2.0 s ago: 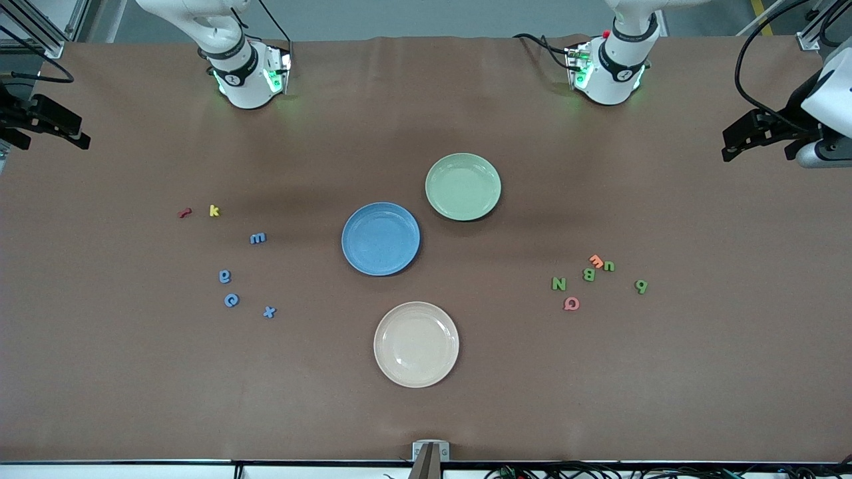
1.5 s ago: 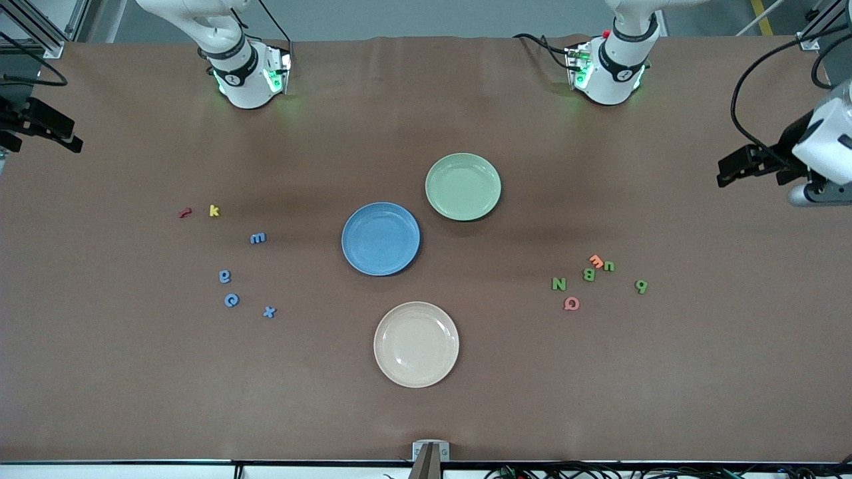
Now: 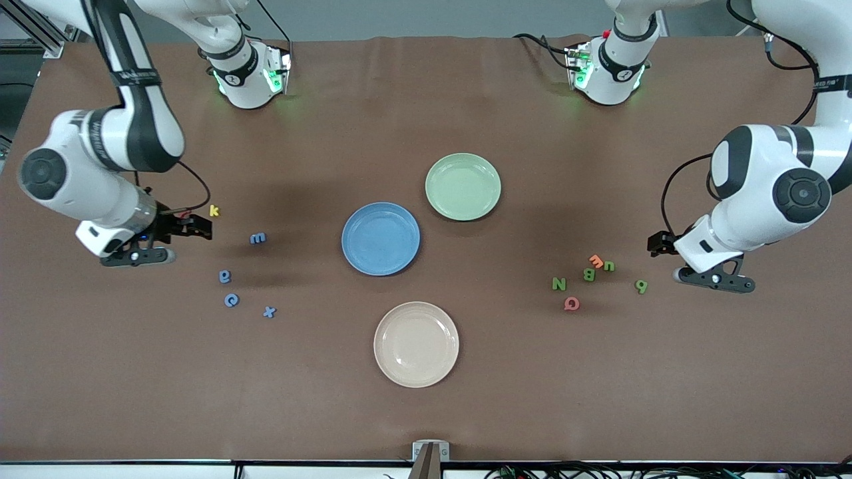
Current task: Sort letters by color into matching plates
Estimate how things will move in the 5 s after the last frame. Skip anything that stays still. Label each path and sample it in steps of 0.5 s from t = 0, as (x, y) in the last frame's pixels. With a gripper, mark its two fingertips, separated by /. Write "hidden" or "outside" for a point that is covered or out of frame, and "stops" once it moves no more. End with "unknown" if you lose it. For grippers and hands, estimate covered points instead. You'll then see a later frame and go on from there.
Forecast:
robot's left gripper: (654, 251)/(693, 258) (648, 261)/(682, 270) (654, 266)/(686, 275) (653, 268)/(682, 279) (647, 273)/(673, 285) (638, 279)/(660, 289) (636, 279)/(656, 289) (635, 279)/(652, 288) (635, 279)/(652, 287) stops
robot's right gripper: (172, 240)/(210, 236) (213, 237)/(246, 232) (229, 241)/(261, 234) (235, 239)/(265, 233) (242, 238)/(271, 232) (246, 241)/(275, 235) (247, 242)/(274, 235) (251, 242)/(271, 237) (255, 241)/(269, 237) (256, 237)/(270, 234) (307, 239)/(322, 238)

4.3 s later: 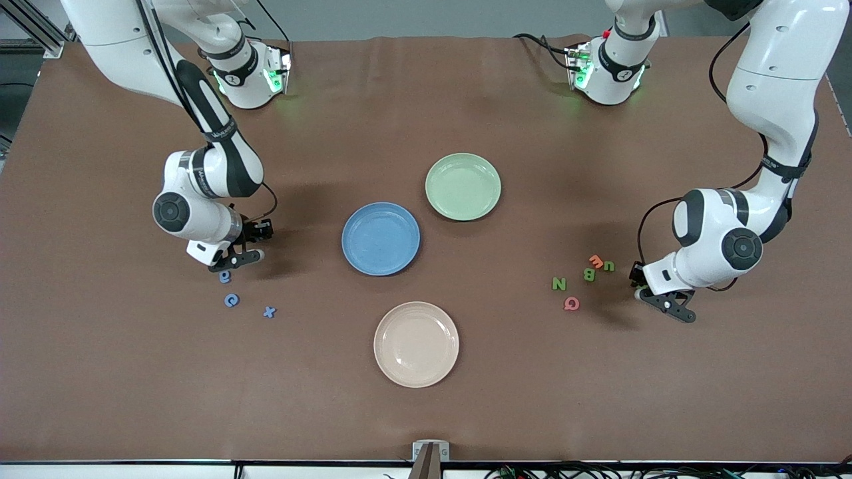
robot's left gripper: (635, 279)/(652, 287) (640, 281)/(649, 285) (648, 280)/(658, 284) (632, 270)/(642, 274) (595, 249)/(606, 251) (546, 227)/(557, 226) (498, 199)/(508, 196) (468, 186)/(477, 182) (463, 180)/(476, 173) (462, 197)/(491, 181) (505, 245)/(534, 225)
robot's right gripper: (255, 238)/(269, 234) (282, 238)/(297, 237) (340, 246)/(355, 248) (353, 249)/(367, 252) (352, 250)/(374, 256) (344, 251)/(378, 260) (283, 282)/(316, 293) (250, 298)/(283, 309) (251, 311)/(278, 319) (258, 313)/(282, 320) (260, 314)/(281, 319)

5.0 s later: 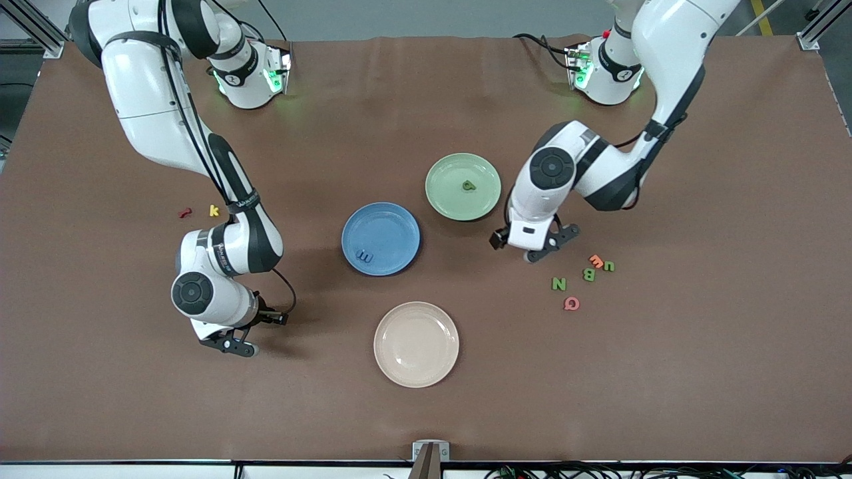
robot's left gripper: (501, 241)/(530, 222) (544, 264)/(577, 248) (582, 273)/(618, 262) (612, 274)/(650, 271) (614, 271)/(653, 271) (613, 270)/(651, 270) (611, 269)/(649, 270) (611, 270)/(649, 271) (610, 270)/(648, 271) (599, 268)/(638, 267) (603, 265)/(635, 263)
robot's right gripper: (260, 314)/(281, 319) (260, 310)/(281, 315) (263, 310)/(280, 314) (266, 310)/(275, 312) (265, 309)/(275, 312) (265, 305)/(274, 307) (268, 295)/(278, 298) (289, 284)/(298, 288) (308, 272)/(317, 277) (335, 257)/(344, 263) (365, 239)/(374, 245)

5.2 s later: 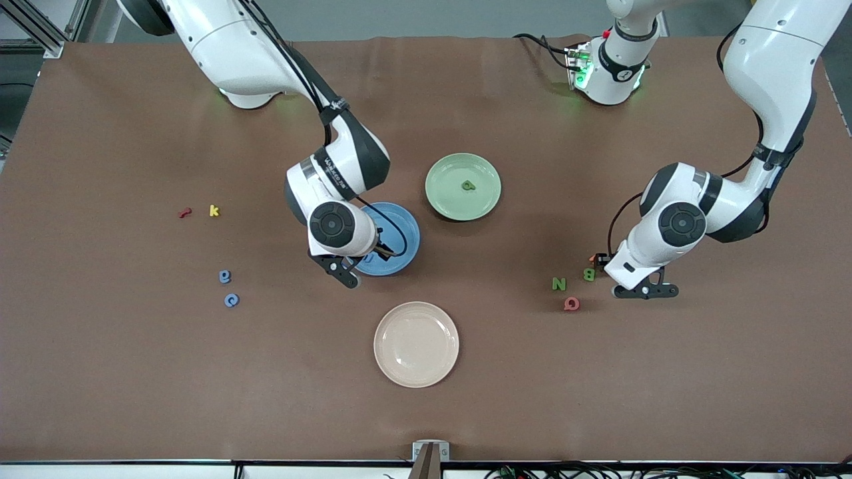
robot's right gripper: (370, 237)/(378, 243) (382, 237)/(390, 243) (387, 241)/(394, 247) (388, 246)/(396, 252) (383, 246)/(396, 257) (376, 240)/(402, 262) (376, 240)/(401, 262) (353, 249)/(380, 269) (296, 276)/(327, 292) (250, 293)/(283, 304) (224, 303)/(259, 309)

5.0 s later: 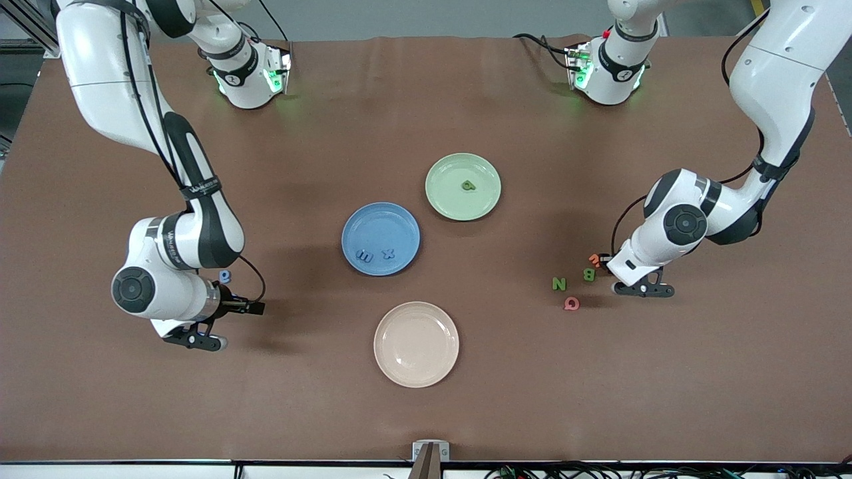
robot's left gripper: (612, 265)/(622, 265) (614, 260)/(625, 261) (581, 244)/(592, 245) (529, 215)/(539, 213) (484, 191)/(494, 188) (472, 190)/(483, 187) (461, 201)/(487, 192) (478, 232)/(511, 221) (518, 254)/(553, 251) (546, 266)/(573, 266) (549, 271)/(574, 271)
robot's right gripper: (226, 302)/(260, 308) (213, 308)/(248, 312) (214, 308)/(247, 312) (210, 301)/(243, 304) stops

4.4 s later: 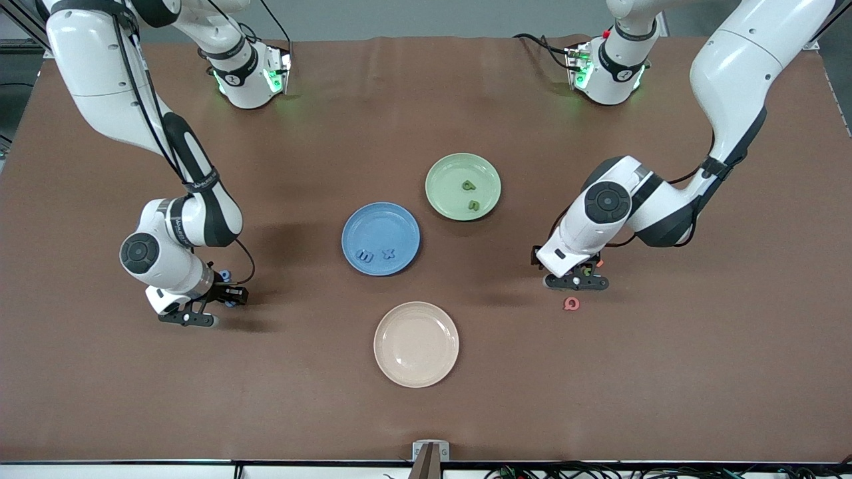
robot's left gripper: (542, 264)/(571, 264) (550, 270)/(575, 270) (549, 272)/(572, 273) (553, 277)/(574, 277) (550, 278)/(570, 279) (549, 279)/(568, 279) (552, 279)/(570, 280) (555, 280)/(568, 280) (543, 270)/(556, 269) (504, 241)/(516, 239) (468, 205)/(480, 201)
robot's right gripper: (224, 300)/(243, 302) (227, 301)/(239, 302) (226, 301)/(239, 302) (231, 297)/(244, 298) (272, 276)/(284, 280) (334, 251)/(345, 257) (375, 226)/(385, 233) (392, 224)/(402, 232) (397, 226)/(407, 233) (394, 225)/(408, 235) (384, 223)/(412, 241)

